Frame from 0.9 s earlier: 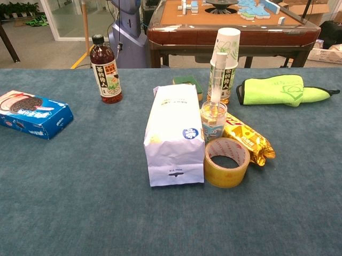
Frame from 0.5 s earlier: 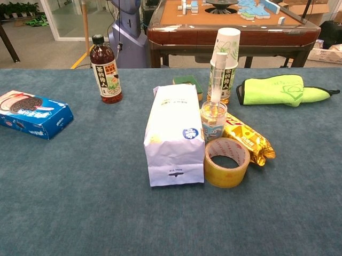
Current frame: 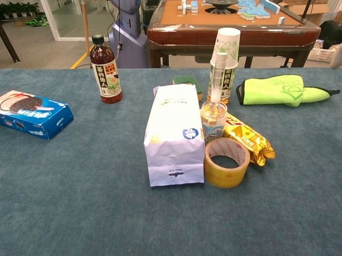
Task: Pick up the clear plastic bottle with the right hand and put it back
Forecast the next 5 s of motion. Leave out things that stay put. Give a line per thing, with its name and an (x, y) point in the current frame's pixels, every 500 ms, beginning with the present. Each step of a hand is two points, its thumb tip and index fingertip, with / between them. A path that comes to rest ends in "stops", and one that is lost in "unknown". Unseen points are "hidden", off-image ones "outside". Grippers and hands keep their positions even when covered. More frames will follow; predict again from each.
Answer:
clear plastic tube bottle with white stopper: (216, 95) (216, 95) (216, 95) (216, 95) (216, 95) (216, 95) (217, 95) (217, 95) (215, 86) (246, 51) (304, 39)
right robot hand: (341, 88)/(332, 67) (269, 94)/(259, 75) (237, 95)/(231, 79) (220, 96)/(215, 82) (217, 99)/(214, 87) (217, 100)/(214, 89) (217, 100)/(216, 90) (216, 99)/(217, 90) (214, 92)/(215, 82) (251, 47)/(243, 43) (310, 36)/(299, 32)

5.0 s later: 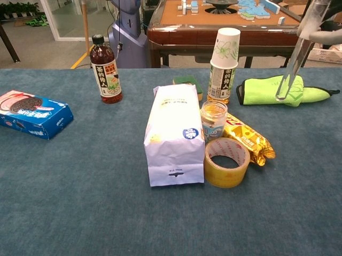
clear plastic tube bottle with white stopper: (304, 39) (301, 49) (318, 61) (310, 59) (319, 69) (319, 63) (314, 57) (285, 48) (244, 44) (228, 63) (223, 85)
right robot hand: (310, 36)/(299, 32) (307, 46)/(299, 39) (319, 66)/(316, 56) (315, 58)/(309, 51) (320, 73)/(317, 64) (320, 68)/(316, 59) (317, 60)/(311, 52) (289, 47)/(285, 38) (247, 41)/(245, 33) (230, 62)/(226, 54) (224, 91)/(218, 80)

